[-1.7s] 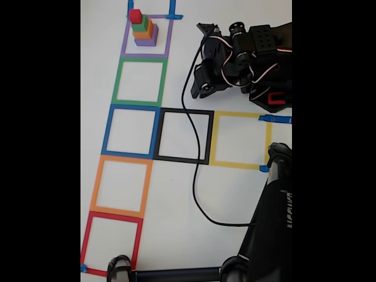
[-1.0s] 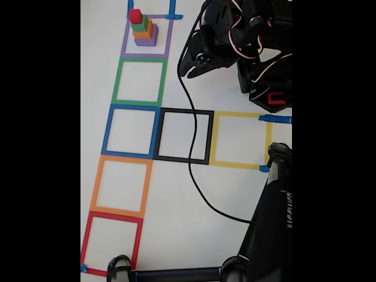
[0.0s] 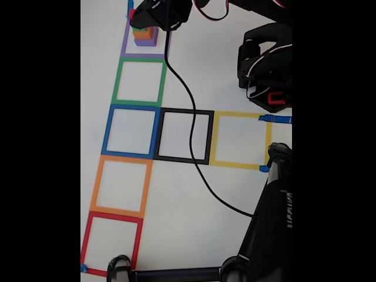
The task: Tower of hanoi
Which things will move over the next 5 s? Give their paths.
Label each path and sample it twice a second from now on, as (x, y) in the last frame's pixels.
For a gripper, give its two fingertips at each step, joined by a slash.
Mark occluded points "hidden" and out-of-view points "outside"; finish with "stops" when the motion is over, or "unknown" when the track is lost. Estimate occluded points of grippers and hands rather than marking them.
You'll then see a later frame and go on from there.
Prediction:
black robot gripper: (135, 27)/(131, 23) (130, 28)/(135, 11) (126, 30)/(140, 0) (121, 33)/(135, 0) (118, 32)/(134, 0) (120, 40)/(135, 6) (123, 47)/(137, 11) (124, 39)/(136, 12) (126, 31)/(135, 13) (127, 27)/(134, 14) (127, 28)/(133, 15)

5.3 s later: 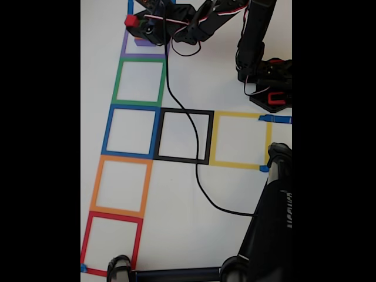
red cube: (131, 21) (128, 21) (126, 12) (146, 17) (150, 54) (150, 73) (141, 75) stops
black robot gripper: (127, 29)/(132, 16) (123, 29)/(128, 14) (125, 23)/(128, 7) (146, 28)/(149, 12) (149, 63)/(150, 49) (148, 81)/(150, 66) (139, 82)/(141, 68) (135, 84)/(138, 69) (125, 82)/(128, 60) (122, 59)/(124, 46) (142, 19)/(141, 13)

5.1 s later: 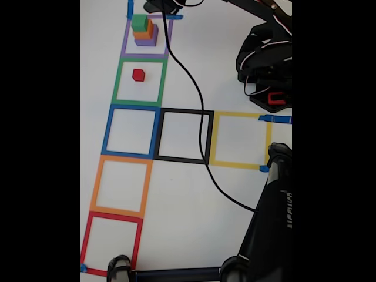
green cube: (139, 23) (139, 23) (139, 23) (139, 23) (139, 23) (139, 23) (139, 23) (139, 23) (139, 23) (139, 22) (133, 14)
black robot gripper: (147, 11)/(145, 5) outside (136, 7)/(144, 0) (126, 24)/(140, 0) (127, 33)/(142, 1) (127, 41)/(143, 7) (128, 41)/(142, 9) (130, 41)/(143, 14) (130, 36)/(142, 14) (133, 29)/(142, 14) (128, 22)/(136, 9)

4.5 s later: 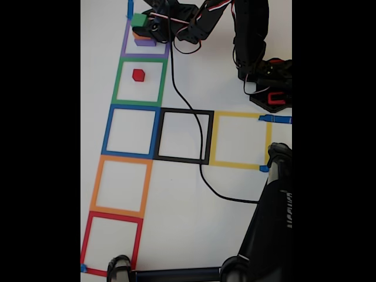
green cube: (139, 22) (133, 14) (127, 7) (123, 3) (128, 11) (137, 28) (137, 68) (137, 106) (137, 114) (131, 122) (129, 126)
black robot gripper: (133, 29)/(142, 14) (128, 22)/(136, 9) (123, 16)/(130, 4) (120, 12)/(126, 0) (126, 23)/(130, 2) (137, 43)/(137, 17) (138, 82)/(135, 58) (137, 116)/(134, 97) (137, 124)/(134, 106) (131, 132)/(127, 114) (126, 139)/(120, 115)

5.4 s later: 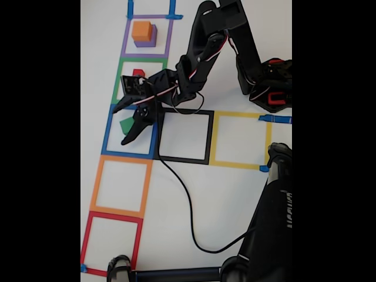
black robot gripper: (122, 143)/(113, 112) (121, 102)/(117, 87) (135, 60)/(133, 54) (154, 30)/(153, 21) (144, 50)/(151, 18) (128, 65)/(135, 31) (131, 75)/(137, 42) (133, 85)/(138, 53) (133, 90)/(137, 60) (133, 88)/(137, 60) (135, 87)/(139, 63)

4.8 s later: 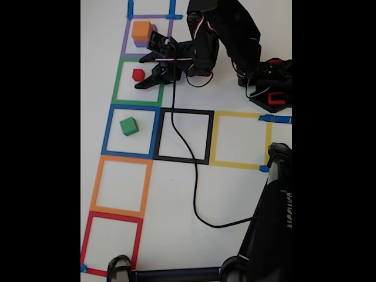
red cube: (139, 75) (139, 75) (138, 76) (137, 76) (132, 74) (129, 67) (138, 56) (139, 66) (128, 100) (122, 113) (123, 111)
black robot gripper: (135, 87)/(140, 61) (135, 88)/(138, 65) (134, 85)/(137, 69) (133, 83)/(136, 70) (128, 80)/(130, 68) (126, 75)/(126, 61) (137, 67)/(134, 49) (139, 77)/(134, 58) (128, 109)/(124, 93) (121, 121)/(117, 106) (122, 119)/(119, 104)

